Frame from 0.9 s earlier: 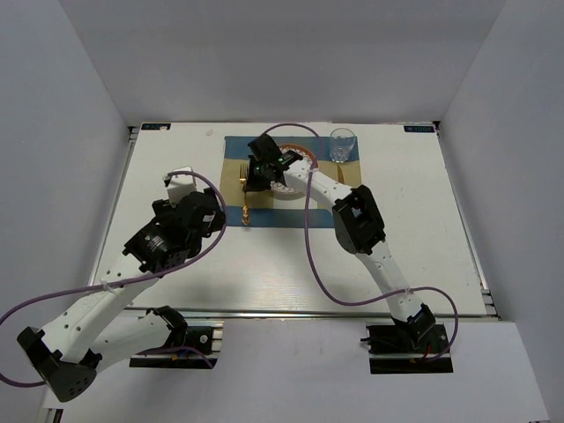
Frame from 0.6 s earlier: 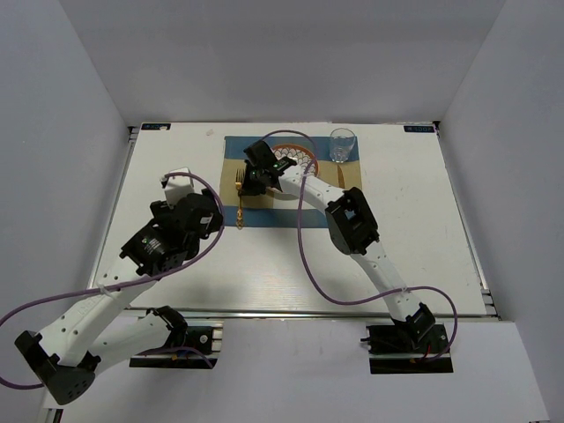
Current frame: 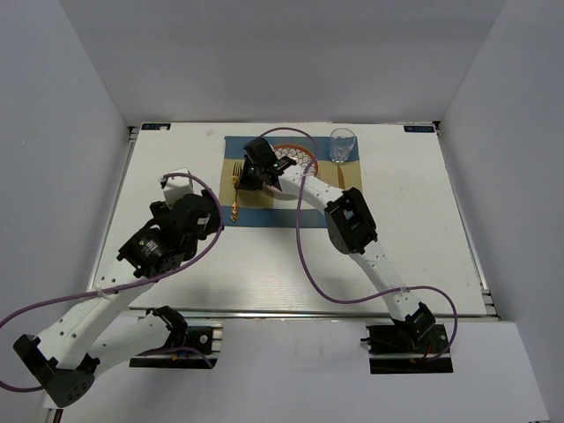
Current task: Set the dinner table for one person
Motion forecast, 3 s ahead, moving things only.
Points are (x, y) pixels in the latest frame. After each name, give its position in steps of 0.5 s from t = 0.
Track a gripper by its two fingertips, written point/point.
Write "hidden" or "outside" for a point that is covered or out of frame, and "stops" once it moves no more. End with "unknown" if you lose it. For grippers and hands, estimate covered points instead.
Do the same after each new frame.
robot's right gripper: (237, 186)/(237, 186) (238, 186)/(238, 186) (238, 188)/(238, 188) (238, 186)/(238, 186) (227, 181)/(240, 187) (237, 176)/(257, 182) (325, 205)/(354, 204)

